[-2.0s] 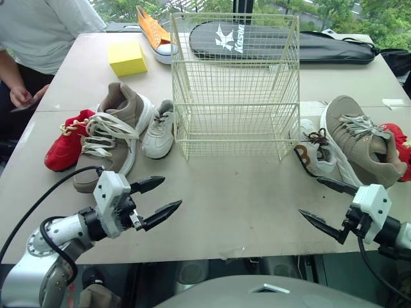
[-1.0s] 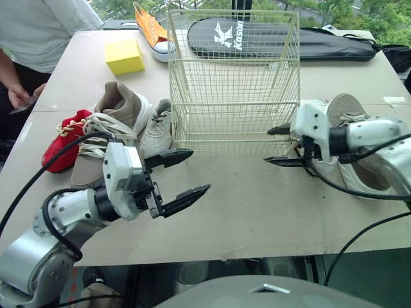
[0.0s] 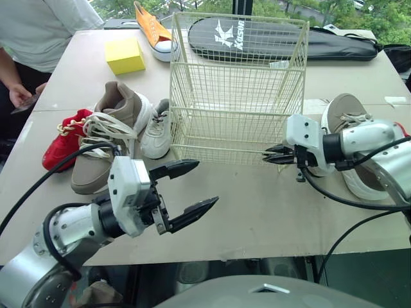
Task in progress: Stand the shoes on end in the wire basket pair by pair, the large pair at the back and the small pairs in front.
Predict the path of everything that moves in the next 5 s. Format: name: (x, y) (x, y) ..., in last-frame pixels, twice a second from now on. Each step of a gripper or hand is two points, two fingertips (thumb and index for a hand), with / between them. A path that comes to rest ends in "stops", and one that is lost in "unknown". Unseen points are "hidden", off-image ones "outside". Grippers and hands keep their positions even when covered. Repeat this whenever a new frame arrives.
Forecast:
large taupe sneaker: (361, 145) (362, 145) (363, 145) (363, 146) (360, 143) (357, 141) (339, 124) (310, 97) (288, 75) (271, 58) (254, 40)
small red shoe with yellow laces: (402, 151) (403, 151) (403, 151) (404, 151) (399, 148) (398, 147) (399, 147) stops
left gripper: (200, 162)/(219, 198) (211, 163)/(225, 199) (222, 163)/(231, 200) (233, 164)/(238, 201) (231, 167)/(233, 207) (234, 159)/(237, 197) (213, 107)/(218, 134) (176, 31)/(181, 41) (172, 4)/(177, 9) (191, 11)/(196, 18) (210, 18)/(214, 27)
right gripper: (265, 151)/(262, 159) (309, 151)/(294, 162) (354, 152)/(326, 164) (398, 152)/(358, 167) (396, 160)/(361, 168) (388, 162)/(370, 166) (381, 134)/(375, 140) (377, 88)/(372, 99) (367, 60)/(358, 77) (353, 44)/(336, 67) (338, 29)/(314, 57)
hand on the right: (36, 89)/(36, 98) (36, 90)/(36, 98) (36, 90)/(36, 98) (37, 90)/(37, 98) (33, 94)/(33, 101) (31, 96)/(32, 103) outside outside outside outside (31, 90)/(31, 98)

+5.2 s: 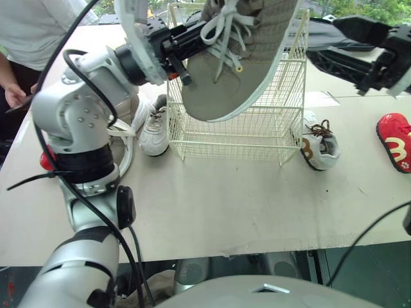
cream wire basket: (236, 83) (241, 82) (241, 83) (241, 82) (242, 82) (244, 82) (244, 82) (239, 83) (238, 83) (243, 82) (248, 82)
large taupe sneaker: (247, 33) (256, 32) (265, 33) (293, 13) (298, 2) (289, 26) (287, 43) (281, 43) (280, 43) (285, 43) (290, 44)
large taupe sneaker: (108, 136) (112, 135) (112, 136) (111, 136) (113, 135) (115, 134) (116, 133) (110, 135) (109, 136) (114, 135) (121, 121)
small white shoe: (155, 126) (157, 126) (157, 126) (157, 127) (159, 126) (161, 125) (161, 124) (157, 126) (157, 126) (161, 125) (164, 124)
small red shoe with yellow laces: (67, 140) (70, 139) (69, 139) (69, 139) (71, 138) (73, 137) (73, 137) (69, 140) (69, 140) (74, 137) (78, 134)
left gripper: (217, 21)/(222, 31) (226, 14)/(235, 30) (231, 10)/(248, 32) (211, 70)/(232, 90) (201, 89)/(222, 114) (193, 89)/(215, 113) (193, 92)/(214, 115) (129, 88)/(149, 98) (90, 96)/(106, 98) (97, 116)/(107, 119) (108, 119)/(112, 122)
right gripper: (333, 22)/(306, 53) (306, 18)/(287, 37) (289, 16)/(280, 28) outside (308, 0)/(302, 0) (304, 17)/(296, 32) (330, 29)/(307, 61) (320, 65)/(300, 113) (298, 93)/(286, 150) (292, 100)/(283, 159) (288, 104)/(280, 164)
hand on the left: (26, 97)/(21, 103) (27, 93)/(22, 100) (26, 93)/(21, 99) (26, 95)/(21, 101) (27, 94)/(22, 100) (28, 92)/(23, 99) (29, 91)/(24, 98) outside outside outside (33, 92)/(28, 97)
hand on the right: (31, 90)/(31, 98) (33, 88)/(33, 95) (33, 87)/(33, 95) (32, 88)/(33, 95) (33, 88)/(34, 95) (34, 87)/(34, 95) (35, 87)/(35, 94) (31, 89)/(32, 96) (31, 89)/(32, 96) (36, 87)/(36, 95) (40, 86)/(40, 93)

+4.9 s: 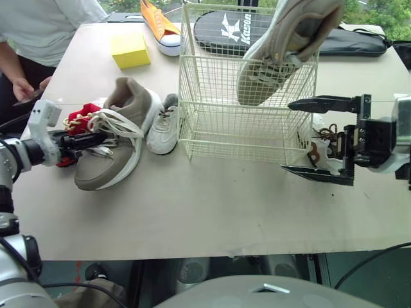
cream wire basket: (247, 82) (250, 82) (252, 82) (251, 84) (243, 87) (243, 87) (244, 87) (244, 87) (244, 86) stops
large taupe sneaker: (290, 44) (292, 44) (293, 44) (292, 44) (282, 45) (283, 45) (284, 46) (285, 46) (284, 45) (278, 47) (280, 46)
large taupe sneaker: (118, 134) (136, 67) (154, 0) (215, 4) (242, 13) (237, 21) (232, 29) (228, 36) (226, 36) (222, 37) (223, 37)
small red shoe with yellow laces: hidden hidden hidden (408, 151) (399, 148) (399, 149) (400, 149) (401, 150) (400, 149) stops
left gripper: (103, 132)/(107, 136) (127, 66)/(132, 68) (151, 0)/(157, 0) (206, 0)/(212, 0) (222, 0)/(228, 0) (190, 0)/(199, 0) (158, 0)/(171, 0) (140, 18)/(155, 23) (181, 102)/(194, 131) (220, 147)/(225, 185) (229, 139)/(233, 177)
right gripper: (287, 106)/(281, 166) (291, 98)/(280, 157) (295, 89)/(279, 148) (353, 75)/(315, 119) (384, 85)/(338, 121) (377, 85)/(336, 121) (370, 85)/(333, 120) (365, 95)/(333, 128) (366, 142)/(337, 162) (353, 162)/(325, 174) (346, 153)/(319, 163)
hand on the right: (40, 86)/(40, 93) outside outside (41, 86)/(41, 93) (39, 98)/(39, 103) (39, 96)/(39, 102) (39, 94)/(39, 101) (39, 93)/(38, 100) stops

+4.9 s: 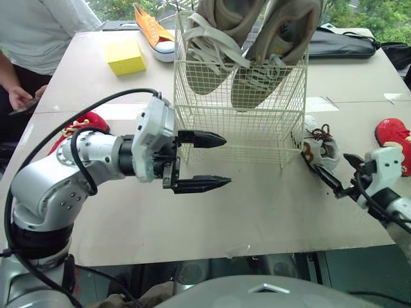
small white shoe with brown laces: (317, 145) (327, 151) (337, 157) (319, 157) (268, 144) (262, 108) (283, 74) (283, 74) (294, 58) (285, 80) (275, 88)
left gripper: (227, 142)/(231, 180) (240, 130)/(242, 162) (252, 118)/(252, 144) (258, 119)/(258, 140) (250, 131)/(254, 147) (242, 106)/(246, 114) (255, 84)/(260, 92) (234, 93)/(241, 109) (212, 110)/(222, 135) (201, 118)/(213, 146) (188, 122)/(201, 142)
right gripper: (343, 155)/(314, 165) (357, 146)/(340, 158) (371, 138)/(366, 151) (351, 130)/(357, 145) (299, 117)/(308, 139) (316, 88)/(311, 122) (312, 83)/(296, 103) (305, 80)/(293, 95) (308, 61)/(300, 74) (298, 80)/(289, 94) (306, 88)/(291, 113)
hand on the left: (32, 98)/(26, 104) (31, 97)/(25, 103) (29, 97)/(24, 103) (27, 95)/(22, 101) (25, 92)/(20, 99) (26, 95)/(21, 100) (26, 97)/(19, 102) (22, 98)/(16, 104) (24, 97)/(17, 103) (25, 97)/(18, 102) (29, 97)/(21, 102)
hand on the right: (36, 93)/(36, 101) outside outside outside (30, 89)/(31, 96) outside (30, 92)/(32, 98) (26, 94)/(30, 99) (27, 93)/(31, 98) (28, 92)/(32, 98) (30, 93)/(34, 99)

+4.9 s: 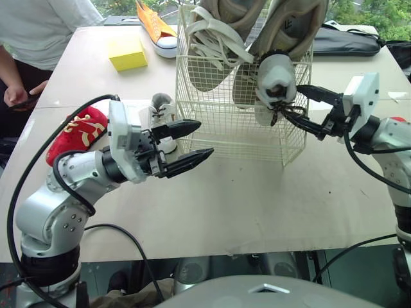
cream wire basket: (243, 84) (243, 84) (241, 84) (244, 83) (246, 83) (250, 82) (253, 83) (256, 85) (258, 86) (253, 86) (254, 85)
large taupe sneaker: (282, 42) (282, 42) (279, 42) (283, 42) (286, 41) (289, 40) (292, 41) (295, 44) (299, 45) (294, 45) (295, 43)
large taupe sneaker: (224, 33) (224, 33) (221, 33) (225, 33) (228, 32) (232, 31) (234, 32) (245, 35) (251, 38) (241, 42) (242, 41)
small white shoe with brown laces: (275, 87) (272, 89) (270, 89) (274, 89) (276, 88) (280, 88) (282, 89) stops
small white shoe: (162, 124) (162, 124) (159, 124) (161, 124) (140, 86) (132, 33) (178, 24) (215, 46) (219, 69) (208, 87) (209, 86)
small red shoe with yellow laces: (403, 146) (403, 146) (400, 146) (405, 147) (406, 148) (407, 149) (409, 151) (409, 153) (410, 155) hidden hidden
small red shoe with yellow laces: (76, 137) (76, 137) (73, 139) (76, 137) (78, 136) (82, 134) (83, 132) (87, 131) (89, 132) (84, 134) (85, 133)
left gripper: (202, 124)/(214, 150) (134, 112)/(148, 114) (153, 109)/(159, 114) (145, 115)/(151, 117) (131, 89)/(136, 92) (118, 37)/(125, 38) (153, 23)/(163, 29) (190, 50)/(199, 61) (190, 66)/(205, 85) (135, 72)/(164, 92) (66, 101)/(89, 108)
right gripper: (296, 88)/(282, 113) (344, 87)/(327, 112) (304, 112)/(297, 176) (295, 119)/(286, 182) (298, 112)/(286, 170) (302, 101)/(285, 153) (325, 93)/(299, 139) (348, 98)/(315, 140) (349, 106)/(318, 148) (326, 94)/(303, 142) (317, 93)/(298, 144)
hand on the left: (27, 98)/(20, 103) (35, 92)/(27, 101) (31, 94)/(23, 101) (30, 91)/(22, 99) (30, 90)/(24, 97) (33, 88)/(27, 94) (36, 87)/(29, 94) (42, 87)/(34, 94) (45, 87)/(37, 94) (35, 90)/(29, 96) (36, 90)/(30, 96)
hand on the right: (30, 93)/(33, 99) (33, 92)/(35, 99) (35, 88)/(35, 96) (36, 85)/(37, 94) (37, 86)/(37, 93) (37, 86)/(38, 93) (42, 85)/(43, 92) (47, 84)/(47, 91) (49, 84)/(49, 92) (43, 86)/(44, 93) (43, 83)/(44, 90)

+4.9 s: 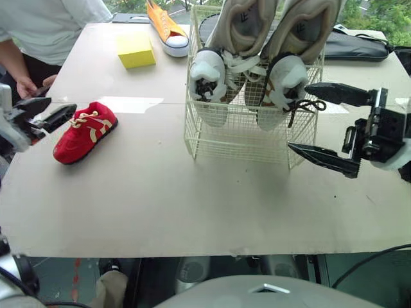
cream wire basket: (254, 85) (254, 85) (251, 84) (247, 85) (247, 85) (246, 85) (245, 84) stops
large taupe sneaker: (295, 44) (295, 42) (292, 42) (288, 43) (287, 43) (287, 44) (286, 42) stops
large taupe sneaker: (242, 41) (242, 40) (238, 40) (233, 41) (233, 41) (232, 42) (230, 40) stops
small white shoe: (209, 87) (209, 86) (205, 86) (202, 87) stops
small red shoe with yellow laces: hidden hidden (406, 150) (403, 147) (403, 146) (381, 143) (323, 128) (284, 112) (279, 103) (278, 76) (276, 48)
small red shoe with yellow laces: (85, 133) (84, 133) (83, 133) hidden hidden (79, 139) (79, 139) hidden (77, 138) stops
left gripper: (51, 99)/(76, 105) (124, 108)/(138, 121) (193, 110)/(200, 134) (234, 102)/(242, 136) (246, 92)/(256, 124) (261, 78)/(271, 102) (268, 85)/(276, 100) (259, 117)/(267, 134) (258, 114)/(264, 125) (262, 93)/(268, 101) (266, 72)/(272, 77)
right gripper: (304, 89)/(287, 144) (371, 111)/(342, 143) (410, 125)/(374, 142) outside outside outside (378, 108)/(378, 124) (333, 79)/(337, 112) (335, 73)/(329, 116) (318, 66)/(311, 93) (302, 59)/(293, 71)
hand on the left: (36, 90)/(30, 96) (34, 89)/(28, 96) (31, 91)/(25, 98) (28, 94)/(23, 101) (30, 95)/(25, 102) (33, 96)/(28, 105) (34, 96)/(31, 107) stops
hand on the right: (44, 83)/(44, 90) (41, 86)/(42, 92) (38, 89)/(39, 95) (36, 90)/(37, 97) (36, 91)/(37, 98) (36, 94)/(37, 99) (32, 96)/(36, 100) (30, 94)/(34, 99) stops

